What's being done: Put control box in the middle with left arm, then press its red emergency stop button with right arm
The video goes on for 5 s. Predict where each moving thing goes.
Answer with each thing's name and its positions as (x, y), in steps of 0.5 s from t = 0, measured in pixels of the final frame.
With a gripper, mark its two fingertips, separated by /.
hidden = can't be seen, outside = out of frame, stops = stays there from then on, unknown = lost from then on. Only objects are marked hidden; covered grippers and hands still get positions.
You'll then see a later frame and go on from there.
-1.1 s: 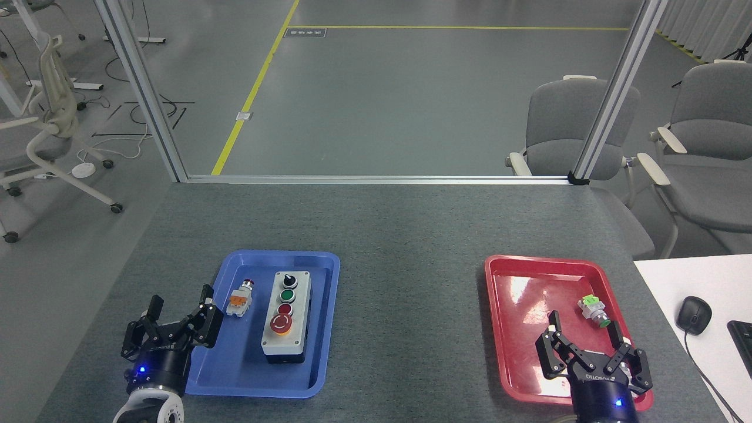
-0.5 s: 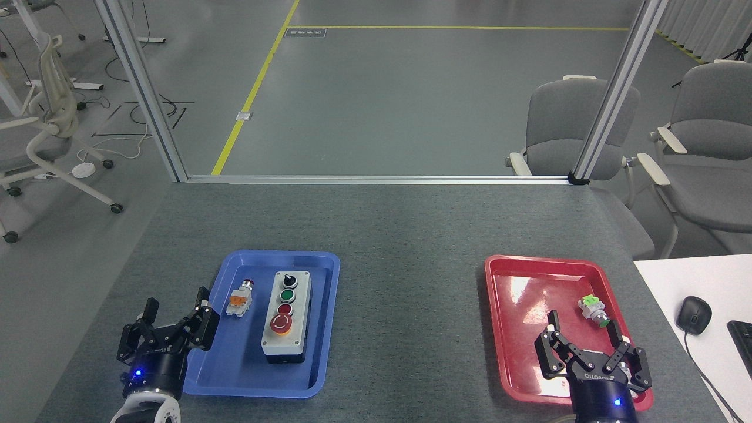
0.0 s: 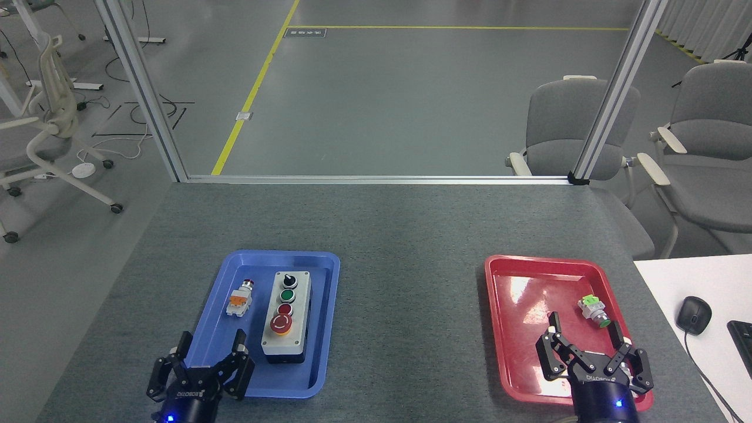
grey control box with buttons: (287, 316) (287, 316) (287, 316) (287, 316) (287, 316) (289, 312) (289, 310) (293, 293) (337, 284) (413, 316) (435, 334)
robot's left gripper: (187, 333)/(235, 329) (241, 353)/(288, 354) (251, 346)/(296, 346) (255, 340)/(299, 340) (263, 333)/(306, 332) (268, 330)/(311, 329) (282, 323)/(291, 322) (286, 302)/(286, 302) (333, 296)/(333, 296) (407, 322)/(407, 322) (428, 334)/(428, 334)
robot's right gripper: (608, 322)/(554, 315) (609, 322)/(555, 315) (608, 322)/(554, 315) (607, 321)/(553, 314) (608, 322)/(553, 315) (608, 322)/(554, 315) (608, 323)/(554, 315) (606, 322)/(552, 314) (606, 322)/(552, 315) (592, 322)/(539, 316) (587, 322)/(534, 318)

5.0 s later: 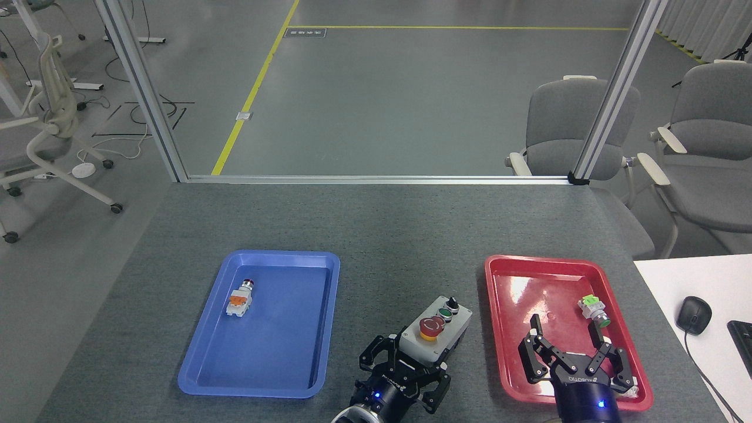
grey control box with buttons: (435, 334) (441, 338) (436, 340) (429, 346) (418, 341) (412, 337) stops
robot's left gripper: (428, 334)/(428, 334) (423, 334)/(445, 347) (405, 343)/(440, 363) (395, 348)/(436, 370) (343, 331)/(382, 353) (230, 293)/(273, 303) (142, 279)/(189, 275) (135, 287)/(182, 285) stops
robot's right gripper: (587, 322)/(534, 318) (582, 322)/(530, 317) (573, 320)/(521, 318) (558, 323)/(510, 323) (537, 327)/(494, 329) (527, 327)/(492, 329) (474, 327)/(470, 328) (432, 322)/(432, 322) (400, 318)/(400, 318) (385, 322)/(385, 322) (383, 325)/(383, 325)

